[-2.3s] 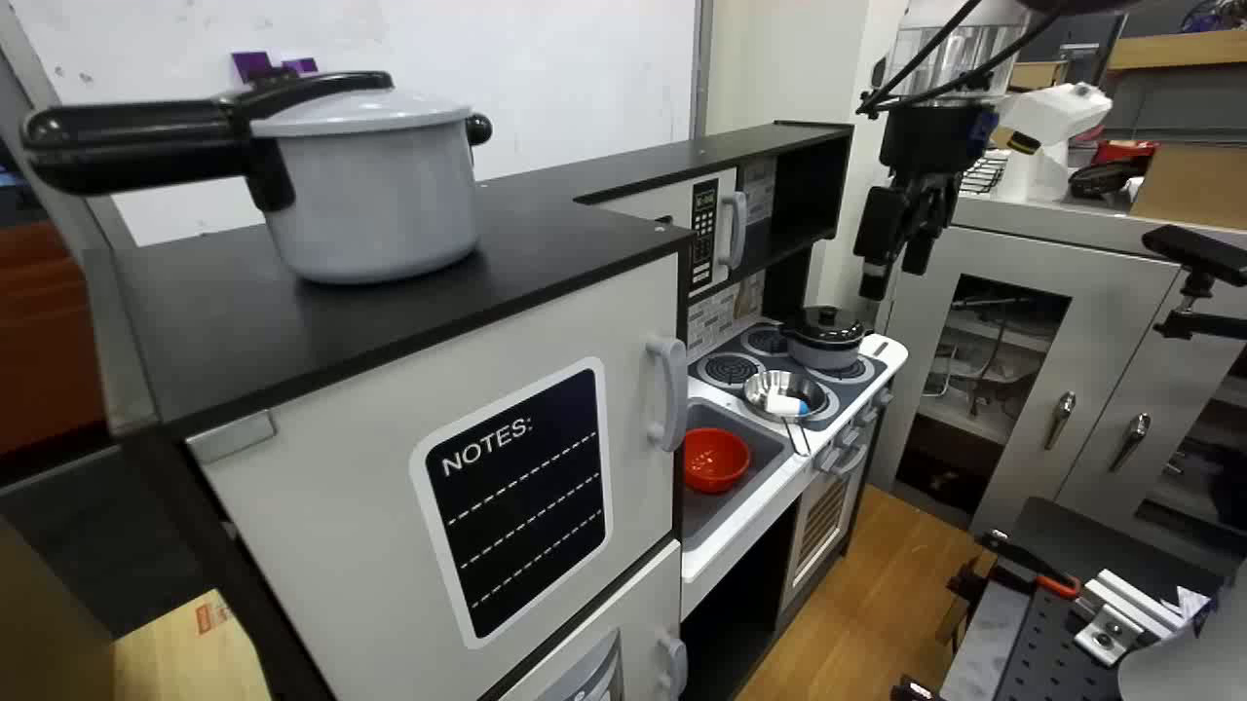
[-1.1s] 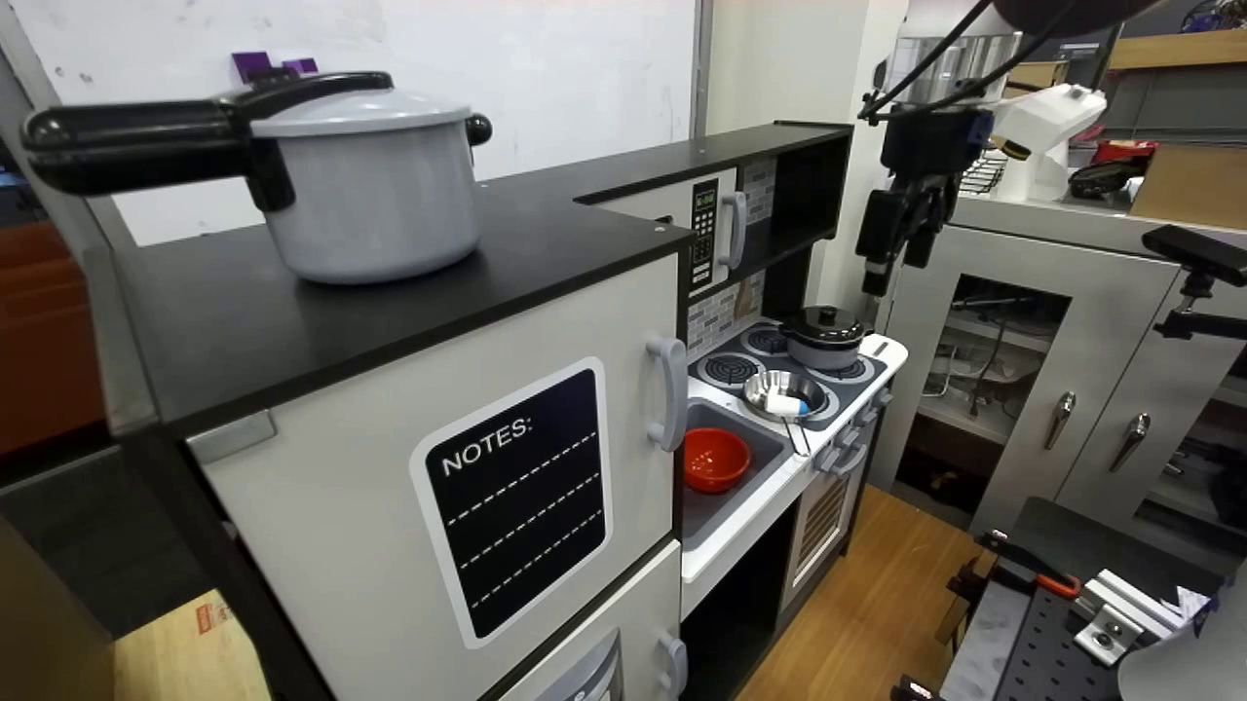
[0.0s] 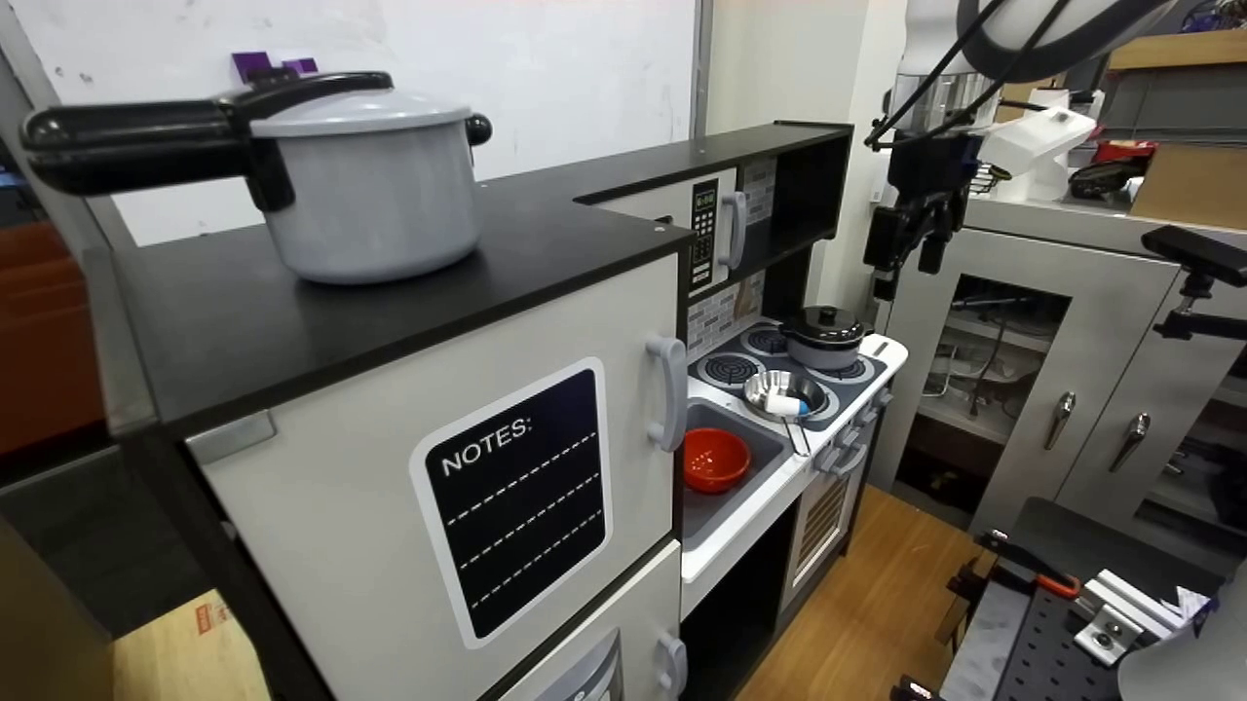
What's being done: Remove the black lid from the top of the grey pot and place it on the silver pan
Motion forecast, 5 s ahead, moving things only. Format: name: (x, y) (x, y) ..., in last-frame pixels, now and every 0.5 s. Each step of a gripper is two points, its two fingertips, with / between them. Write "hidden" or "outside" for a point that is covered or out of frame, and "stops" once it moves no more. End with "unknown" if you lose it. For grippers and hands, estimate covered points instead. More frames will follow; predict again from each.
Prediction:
gripper: (924, 269)/(885, 294) (912, 281)/(870, 300) (910, 264)/(867, 285) (900, 258)/(858, 279) (894, 262)/(852, 280) (893, 265)/(850, 281) (883, 274)/(842, 292) (877, 270)/(837, 289) (877, 270)/(837, 289) (890, 277)/(849, 296) (876, 281)/(837, 301)

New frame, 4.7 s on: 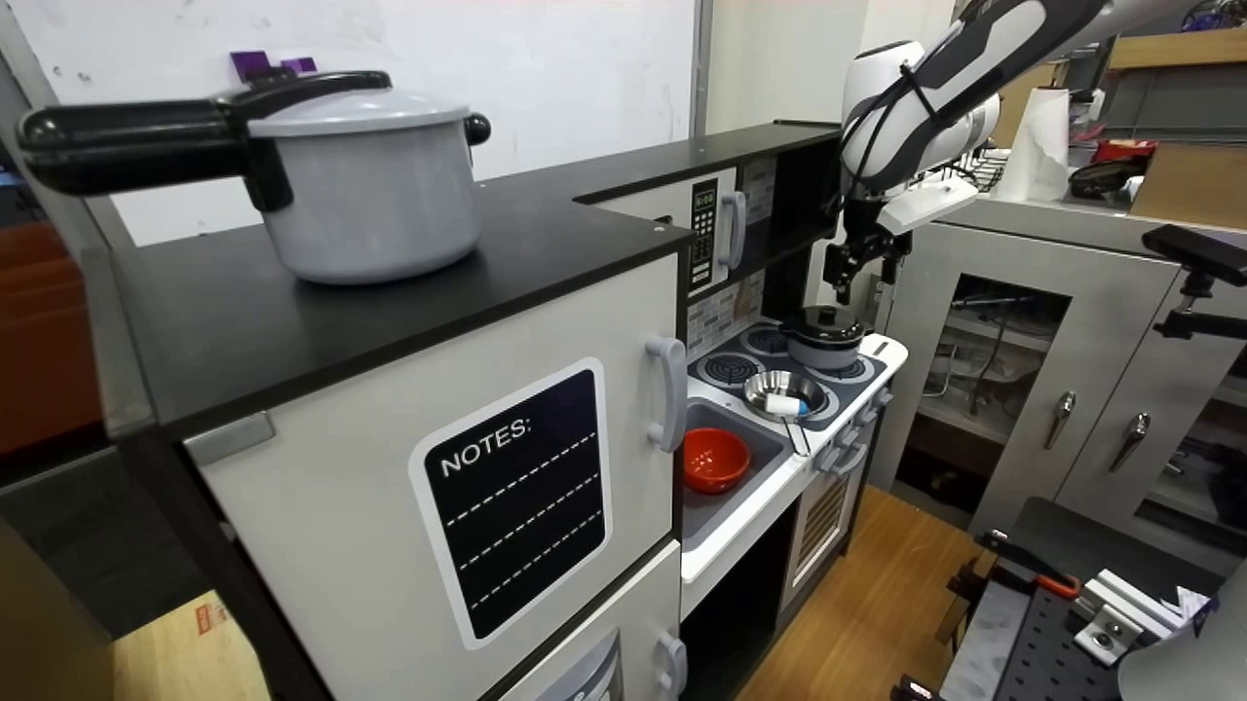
gripper: (886, 281)/(846, 301) (868, 282)/(829, 300) (861, 295)/(825, 309) (864, 290)/(829, 303) (862, 293)/(828, 306) (827, 296)/(799, 313) (840, 300)/(813, 318) (843, 300)/(816, 318) (851, 309)/(824, 328) (846, 300)/(819, 319) (841, 307)/(820, 322)

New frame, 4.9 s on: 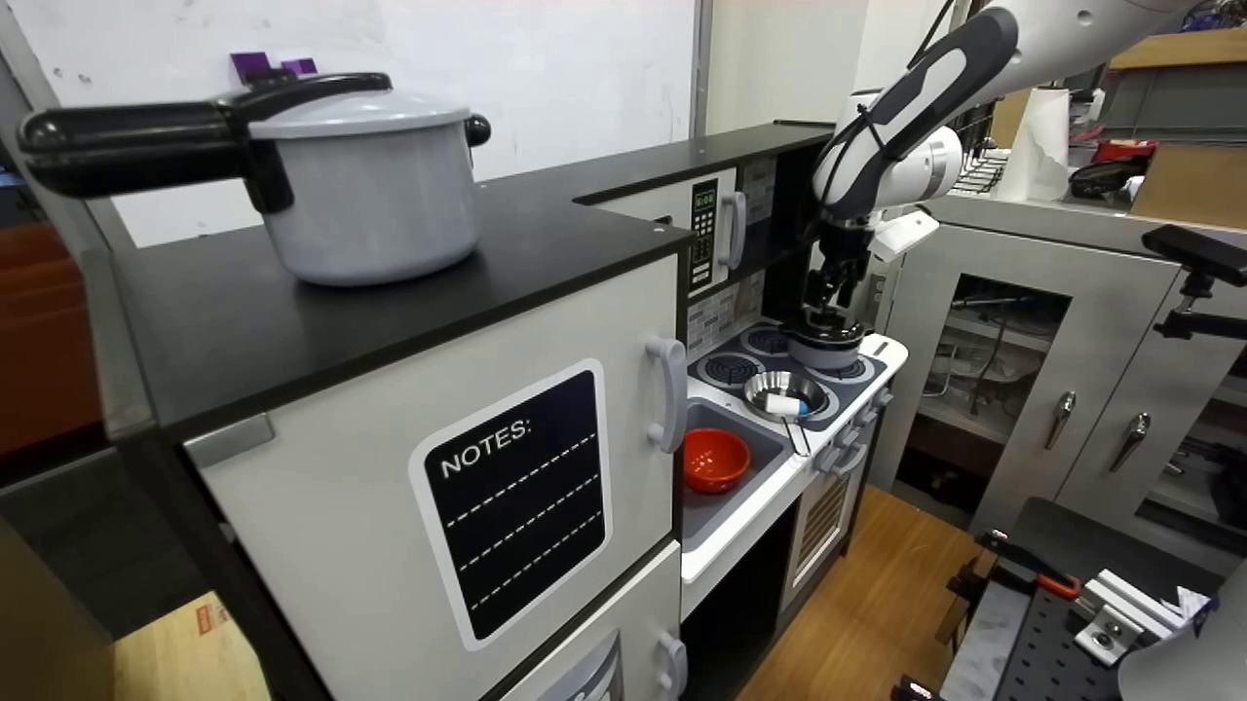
black pot lid: (824, 325) (824, 325) (824, 325) (835, 322) (845, 315) (846, 312) (828, 325) (830, 337) (829, 342) (822, 353) (803, 358)
gripper: (843, 304)/(819, 322) (834, 310)/(824, 317) (834, 310)/(825, 317) (845, 308)/(836, 315) (856, 298)/(846, 306) (856, 298)/(847, 306) (832, 307)/(825, 316) (838, 321)/(832, 332) (835, 323)/(829, 336) (828, 335)/(823, 348) (809, 342)/(805, 356)

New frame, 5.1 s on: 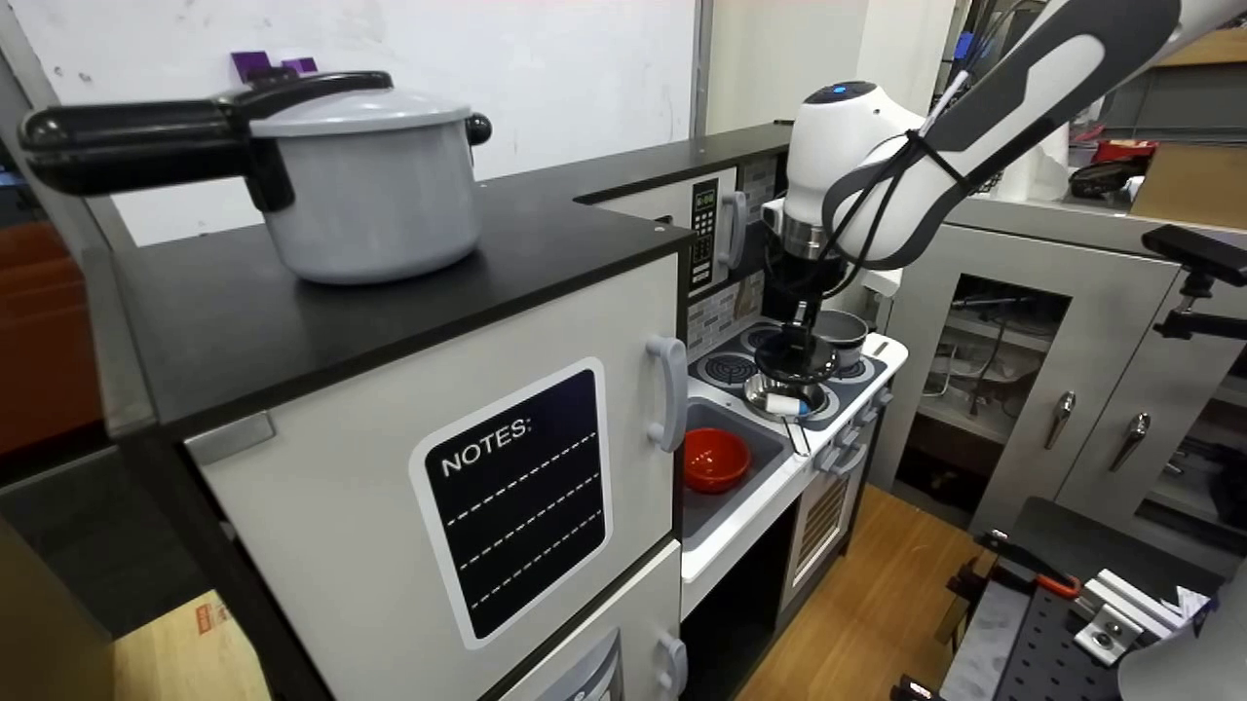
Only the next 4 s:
black pot lid: (797, 358) (797, 366) (797, 373) (797, 380) (792, 386) stops
gripper: (801, 341)/(797, 354) (784, 345)/(780, 356) (794, 347)/(791, 359) (797, 360)/(795, 373) (796, 361)/(793, 374) (788, 356)/(785, 380) (796, 335)/(789, 371) (867, 306)/(847, 341) (954, 309)/(924, 343)

